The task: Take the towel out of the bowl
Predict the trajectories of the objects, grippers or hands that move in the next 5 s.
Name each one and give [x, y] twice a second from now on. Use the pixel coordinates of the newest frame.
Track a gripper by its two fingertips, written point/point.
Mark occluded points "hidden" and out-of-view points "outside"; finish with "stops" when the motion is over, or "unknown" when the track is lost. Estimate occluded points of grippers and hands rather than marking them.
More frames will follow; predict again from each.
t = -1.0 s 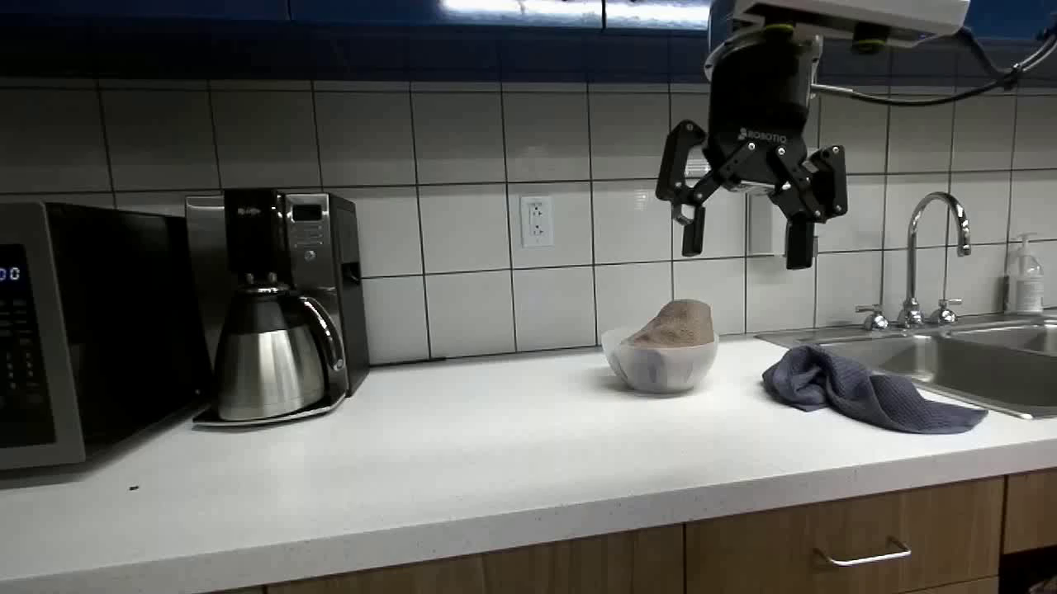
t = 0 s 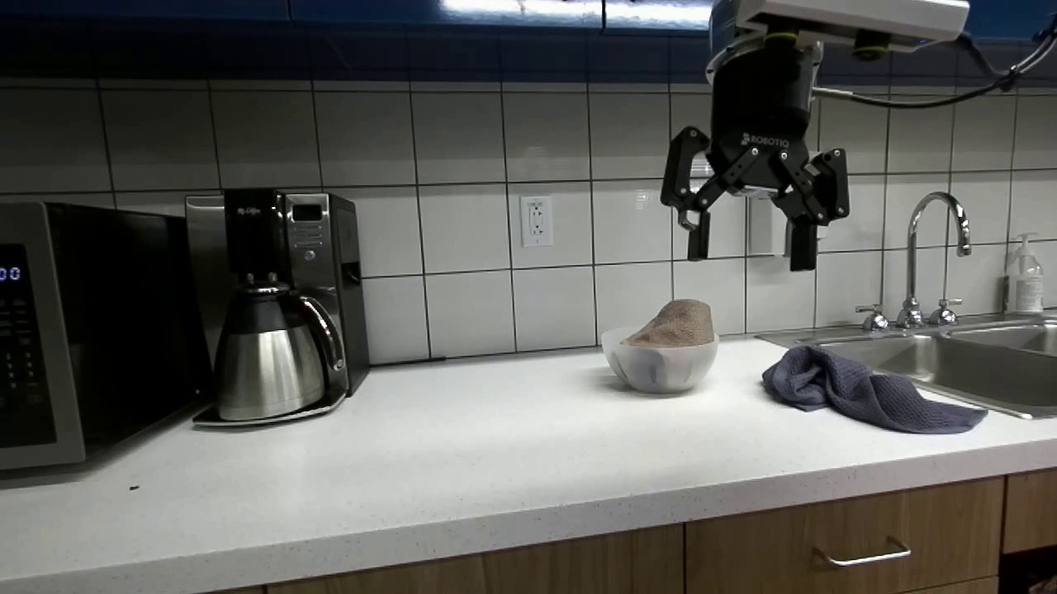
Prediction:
gripper: [795, 269]/[703, 259] [798, 290]/[725, 297] [769, 303]/[711, 315] [736, 304]/[686, 314] [721, 308]/[677, 319] [712, 317]/[671, 328] [699, 327]/[661, 338] [689, 337]/[651, 347] [683, 348]/[663, 352] [675, 349]/[672, 350] [664, 334]/[661, 335]

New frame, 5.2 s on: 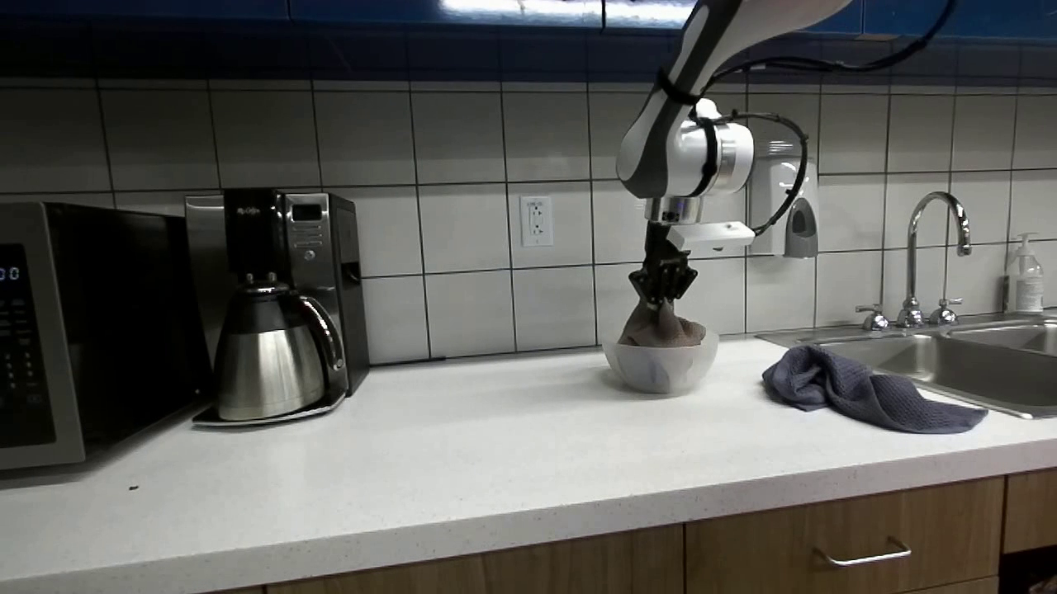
brown towel: [659, 340] [661, 317] [656, 296] [641, 277] [623, 281] [618, 320] [619, 374] [629, 404] [635, 420] stops
gripper: [659, 321]/[657, 322] [660, 293]/[657, 293] [658, 264]/[655, 265] [637, 236]/[634, 237] [612, 229]/[609, 229] [610, 273]/[607, 274] [607, 329]/[604, 330] [618, 369]/[613, 371] [631, 366]/[603, 377] [636, 351]/[597, 367] [627, 315]/[588, 328]

